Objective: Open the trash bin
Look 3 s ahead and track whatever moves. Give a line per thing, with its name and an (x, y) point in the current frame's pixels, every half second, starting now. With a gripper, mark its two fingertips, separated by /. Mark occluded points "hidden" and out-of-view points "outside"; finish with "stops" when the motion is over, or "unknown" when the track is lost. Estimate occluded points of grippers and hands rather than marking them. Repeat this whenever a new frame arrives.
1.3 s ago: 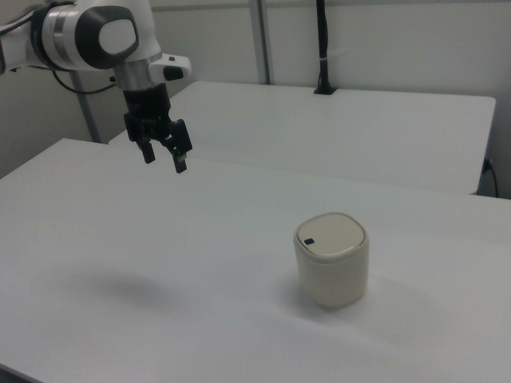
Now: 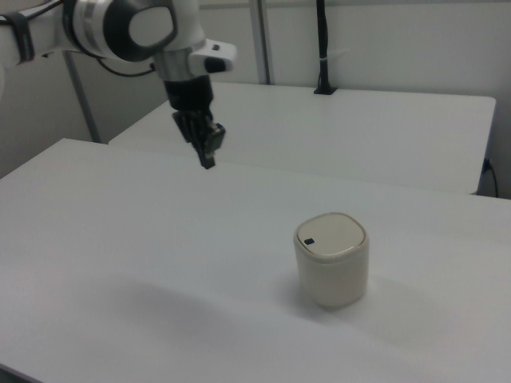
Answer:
cream trash bin lid: (332, 234) (332, 234) (332, 234) (332, 233) (334, 227) (339, 219) (347, 210)
gripper: (211, 167)/(207, 165) (287, 194)/(284, 192) (311, 223)/(309, 221) (312, 234)/(310, 233) (312, 232)/(311, 230) (259, 180)/(252, 175) (195, 170)/(162, 162)

